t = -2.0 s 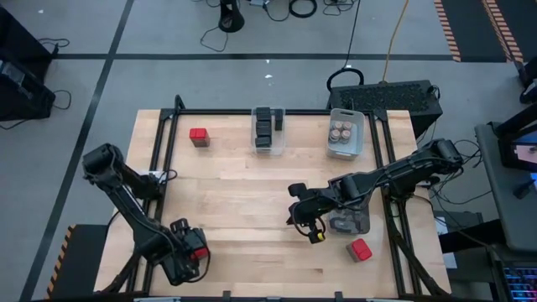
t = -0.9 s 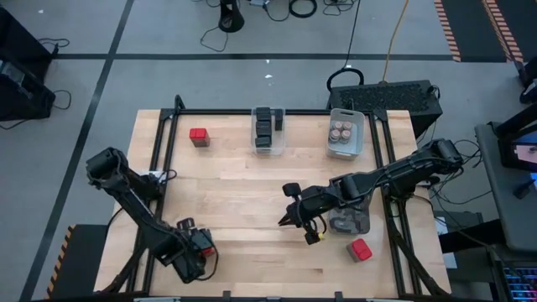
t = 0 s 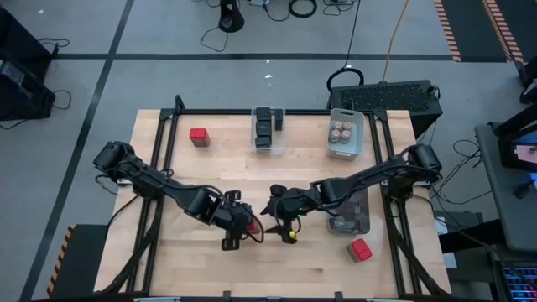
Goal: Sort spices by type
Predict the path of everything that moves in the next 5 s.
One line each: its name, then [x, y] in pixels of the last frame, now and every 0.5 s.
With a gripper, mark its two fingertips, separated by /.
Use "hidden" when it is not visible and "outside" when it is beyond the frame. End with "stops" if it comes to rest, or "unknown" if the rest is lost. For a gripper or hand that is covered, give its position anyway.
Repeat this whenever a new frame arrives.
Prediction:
red-lidded spice jar: [252, 228] [256, 226] [258, 224] [258, 224] [257, 224] [256, 224] [255, 224] [258, 224] [260, 221] [259, 217] [271, 207]
robot's left gripper: [246, 218]/[246, 232] [253, 216]/[253, 230] [254, 213]/[255, 227] [254, 212]/[255, 228] [254, 212]/[254, 228] [251, 212]/[252, 226] [249, 212]/[249, 226] [254, 211]/[255, 225] [255, 209]/[257, 223] [254, 209]/[254, 226] [240, 189]/[242, 208]
robot's right gripper: [264, 231]/[262, 215] [258, 230]/[256, 213] [256, 225]/[255, 210] [256, 223]/[256, 213] [257, 222]/[256, 213] [257, 222]/[256, 212] [258, 225]/[256, 211] [257, 226]/[255, 210] [257, 221]/[256, 209] [257, 219]/[256, 209] [268, 211]/[267, 202]

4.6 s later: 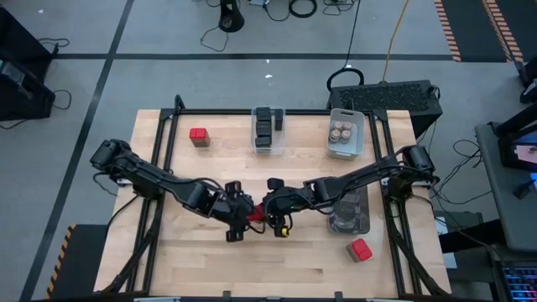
red-lidded spice jar: [259, 216] [274, 205] [323, 180] [337, 180] [338, 186] stops
robot's left gripper: [251, 205]/[252, 223] [237, 188]/[240, 206] [229, 186]/[234, 203] stops
robot's right gripper: [258, 218]/[257, 209] [274, 207]/[274, 197] [325, 182]/[326, 174] [338, 182]/[340, 175] [341, 188]/[343, 181] [340, 191]/[342, 184] [342, 193]/[344, 186] [341, 196]/[344, 186] [340, 194]/[342, 184] [339, 193]/[342, 182] [336, 192]/[339, 181]

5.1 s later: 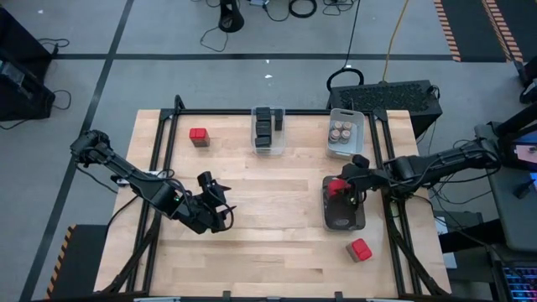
robot's left gripper: [232, 188]/[237, 206] [232, 189]/[237, 206] [233, 189]/[238, 206] [233, 189]/[238, 206] [233, 189]/[238, 207] [233, 189]/[237, 206] [237, 188]/[240, 207] [237, 190]/[240, 208] [236, 190]/[239, 208] [241, 187]/[244, 205] [243, 186]/[246, 204]
robot's right gripper: [334, 190]/[337, 179] [335, 199]/[335, 194] [336, 200]/[336, 200] [331, 191]/[331, 191] [325, 197]/[325, 197] [335, 212]/[335, 212] [354, 237]/[354, 237] [356, 240]/[362, 234] [354, 243]/[366, 230] [359, 248]/[374, 236] [355, 253]/[369, 240]

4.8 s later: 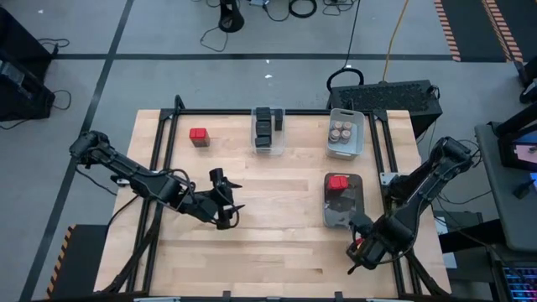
red-lidded spice jar: [359, 251] [359, 251] [357, 251] [356, 251] [355, 252] [353, 248] [351, 243] [348, 219] [343, 210] [342, 210] [340, 207]
robot's right gripper: [358, 250]/[372, 237] [355, 252]/[369, 239] [356, 251]/[369, 238] [353, 255]/[368, 243] [355, 255]/[369, 243] [359, 254]/[368, 246] [357, 252]/[362, 241] [346, 215]/[347, 202] [348, 203]/[348, 191] [345, 205]/[345, 193] [341, 202]/[341, 190]

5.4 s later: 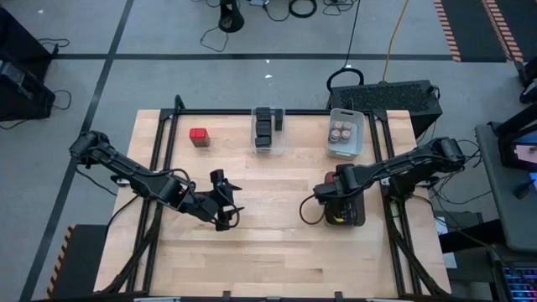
robot's left gripper: [243, 189]/[245, 207] [243, 189]/[245, 207] [243, 189]/[245, 207] [243, 189]/[245, 207] [243, 189]/[245, 207] [243, 189]/[245, 207] [241, 189]/[243, 207] [218, 151]/[227, 165] [208, 116]/[211, 131] [201, 124]/[202, 138] [200, 126]/[202, 137]
robot's right gripper: [346, 201]/[345, 189] [343, 201]/[342, 189] [342, 200]/[341, 188] [342, 201]/[341, 189] [337, 201]/[337, 188] [337, 203]/[337, 185] [318, 193]/[319, 175] [304, 175]/[307, 156] [306, 178]/[308, 159] [310, 179]/[311, 160] [310, 174]/[311, 155]

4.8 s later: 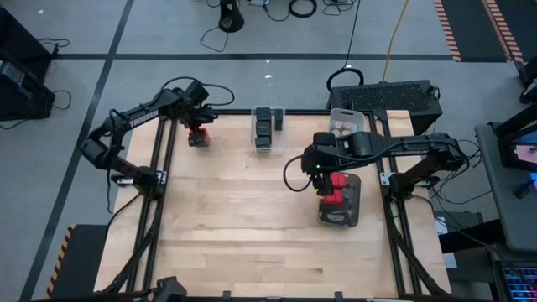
red-lidded spice jar: [200, 138] [200, 138] [199, 138] [206, 147] [235, 180] [258, 209] [266, 210] [274, 211] [286, 207] [298, 202] [310, 197]
robot's left gripper: [201, 124]/[203, 136] [200, 129]/[201, 140] [200, 133]/[200, 144] [206, 141]/[207, 151] [234, 171]/[232, 181] [257, 199]/[255, 211] [270, 205]/[268, 218] [274, 203]/[272, 217] [278, 201]/[277, 215] [279, 200]/[276, 217] [265, 180]/[265, 199]
robot's right gripper: [311, 177]/[311, 158] [311, 172]/[311, 153] [311, 172]/[311, 153] [310, 172]/[311, 153] [315, 179]/[317, 160] [304, 211]/[306, 193] [286, 220]/[289, 202] [281, 220]/[282, 202] [280, 216]/[282, 200] [281, 212]/[282, 203] [308, 203]/[309, 194]

